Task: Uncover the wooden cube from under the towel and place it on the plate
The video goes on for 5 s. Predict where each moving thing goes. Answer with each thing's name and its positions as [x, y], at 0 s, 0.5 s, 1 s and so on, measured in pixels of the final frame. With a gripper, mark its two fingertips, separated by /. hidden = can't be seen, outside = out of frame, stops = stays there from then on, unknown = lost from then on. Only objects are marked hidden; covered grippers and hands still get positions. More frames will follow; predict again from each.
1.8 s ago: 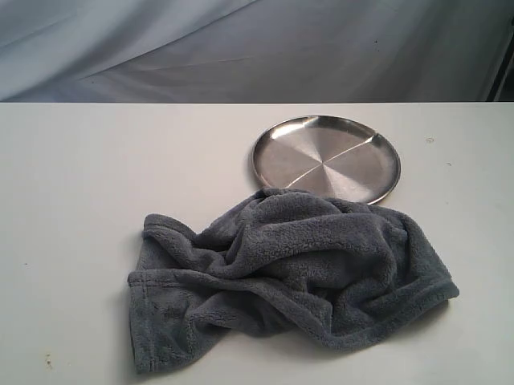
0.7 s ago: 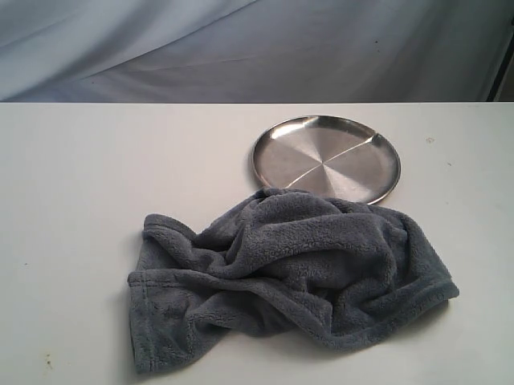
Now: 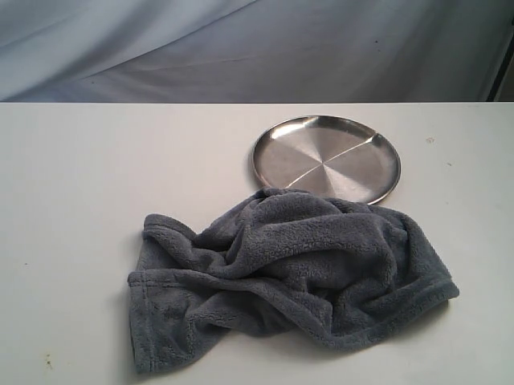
robot's right gripper: outside outside [385, 182]/[385, 182] [332, 294]/[332, 294] [389, 195]/[389, 195] [262, 169]/[262, 169] [201, 281]/[201, 281] [319, 362]/[319, 362] [350, 342]/[350, 342] [383, 299]/[383, 299] [415, 176]/[415, 176]

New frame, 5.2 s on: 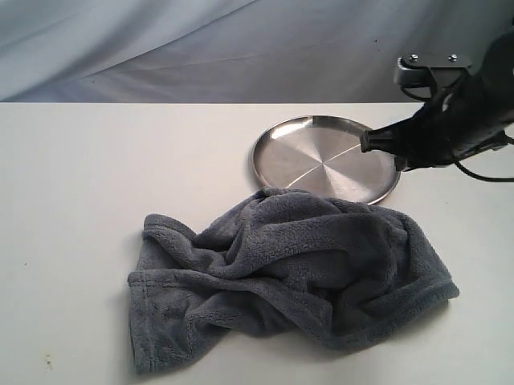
robot's right gripper: [397, 164]/[397, 164] [285, 168]/[285, 168] [170, 274]/[170, 274] outside [356, 358]/[356, 358] [378, 288]/[378, 288] [338, 215]/[338, 215] [328, 214]/[328, 214] [298, 218]/[340, 200] [275, 239]/[321, 205] [285, 249]/[309, 231]

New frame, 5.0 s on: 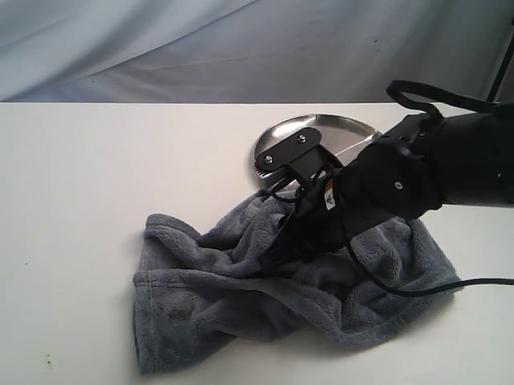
grey towel: [288, 279] [299, 263] [247, 205] [194, 147] [150, 97] [137, 80] [116, 112] [183, 156] [191, 211] [191, 225] [193, 226]
robot's right gripper: [285, 249]/[309, 231] [296, 181]/[299, 180] outside outside outside outside outside [129, 35]/[132, 33] [200, 164]/[201, 162] [209, 183]/[211, 181] [172, 184]/[218, 143]

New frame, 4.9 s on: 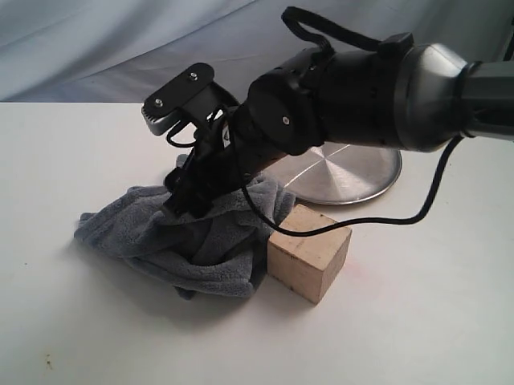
wooden cube: [309, 253] [309, 253] [309, 253] [309, 253] [309, 253] [309, 253] [309, 253] [308, 253] [306, 254] [303, 253] [299, 225]
robot's right gripper: [177, 199]/[218, 161] [275, 183]/[322, 135] [285, 235]/[337, 178] [286, 252]/[330, 194] [287, 242]/[330, 188] [282, 255]/[326, 205] [282, 266]/[323, 212] [288, 288]/[324, 233] [282, 289]/[321, 235] [285, 273]/[315, 231] [284, 239]/[320, 197]

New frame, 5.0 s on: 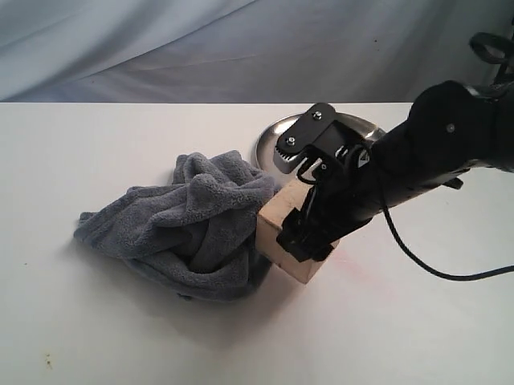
wooden cube: [298, 229] [319, 157] [325, 112] [311, 125] [318, 148] [323, 153] [328, 158] stops
robot's right gripper: [283, 243]/[319, 201] [306, 161]/[357, 137] [309, 120]/[359, 105] [285, 113]/[329, 101] [295, 140]/[338, 130] [301, 152]/[344, 140] [303, 154]/[352, 138] [299, 137]/[353, 120] [296, 86]/[355, 69] [295, 86]/[357, 68] [318, 44]/[354, 34]

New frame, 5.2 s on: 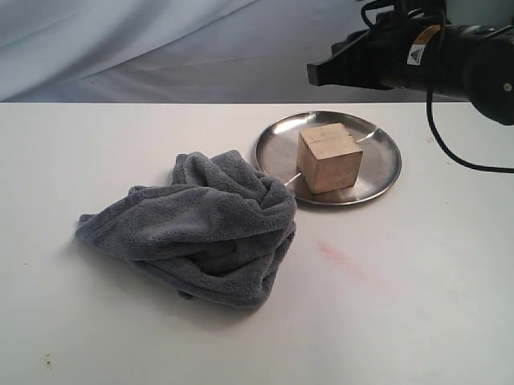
robot's right gripper: [336, 52]/[342, 51] [347, 54]/[347, 54] outside outside outside outside outside outside outside outside outside

